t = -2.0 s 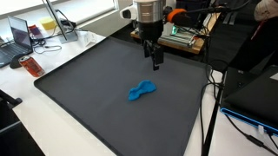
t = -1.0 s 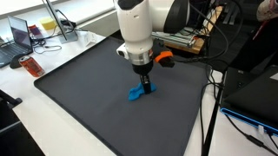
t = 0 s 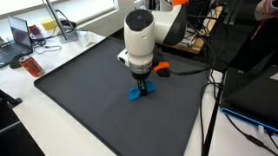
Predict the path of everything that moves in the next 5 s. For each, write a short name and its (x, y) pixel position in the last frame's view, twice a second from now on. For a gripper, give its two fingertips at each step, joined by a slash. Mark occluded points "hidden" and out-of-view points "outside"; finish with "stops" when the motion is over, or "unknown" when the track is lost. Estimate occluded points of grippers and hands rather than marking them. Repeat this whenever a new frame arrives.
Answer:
blue play dough: (142, 90) (142, 90) (141, 87) (140, 83) (138, 67) (135, 44) (132, 38) (129, 33) (123, 10) (117, 3) (119, 29)
gripper: (139, 80)/(142, 94) (140, 84)/(143, 94) (141, 88)/(143, 91) (141, 86)/(142, 87) (141, 63)/(142, 64) (136, 36)/(137, 36) (136, 38)/(137, 38) (129, 24)/(130, 24) outside outside outside

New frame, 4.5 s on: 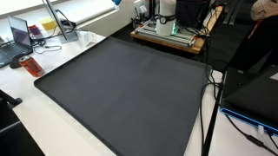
blue play dough: (117, 1) (119, 27) (121, 53) (123, 70) stops
gripper: outside outside outside outside outside (111, 7)/(128, 14) (111, 31)/(125, 39) (109, 45)/(122, 54) (107, 52)/(119, 62) (106, 58)/(118, 68) (108, 66)/(121, 76)

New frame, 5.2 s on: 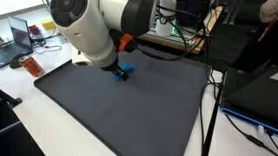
gripper: (109, 67)/(122, 78) (110, 68)/(123, 81) (116, 68)/(128, 82) (119, 59)/(131, 73) (120, 59)/(131, 74) (123, 65)/(133, 80) (125, 67)/(134, 81) (126, 63)/(135, 77) (128, 62)/(138, 74) (131, 62)/(143, 71) (132, 61)/(144, 68)

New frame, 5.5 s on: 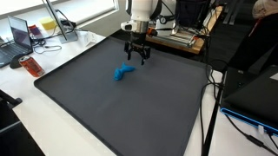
gripper: (130, 60)/(143, 65) (131, 60)/(144, 62) (130, 59)/(142, 60) (130, 59)/(141, 59) (130, 58)/(139, 58) (127, 56)/(133, 57) (120, 50)/(125, 50) (110, 45)/(114, 47) (104, 48)/(109, 52) (107, 53)/(114, 57) (113, 60)/(121, 64)

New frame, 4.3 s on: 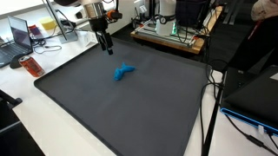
blue play dough: (123, 71) (123, 71) (123, 71) (123, 71) (123, 71) (123, 71) (125, 68) (129, 60) (135, 51) (139, 43) (139, 37)
gripper: (105, 50)/(112, 54) (110, 57)/(118, 61) (112, 63)/(122, 68) (110, 68)/(121, 74) (112, 71)/(124, 77) (117, 74)/(123, 77) (119, 73)/(120, 73) (126, 64)/(126, 64) (131, 54)/(131, 54) (136, 46)/(136, 46) (137, 41)/(137, 41)

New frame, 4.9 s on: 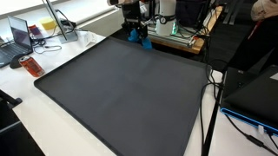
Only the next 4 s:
blue play dough: (140, 39) (138, 33) (137, 33) (139, 54) (145, 63) stops
gripper: (137, 42)/(137, 42) (136, 37)/(136, 37) (131, 32)/(134, 33) (128, 30)/(139, 32) (126, 28)/(141, 30) (129, 31)/(145, 33) (128, 39)/(140, 44) (129, 41)/(140, 47) (134, 42)/(143, 47)

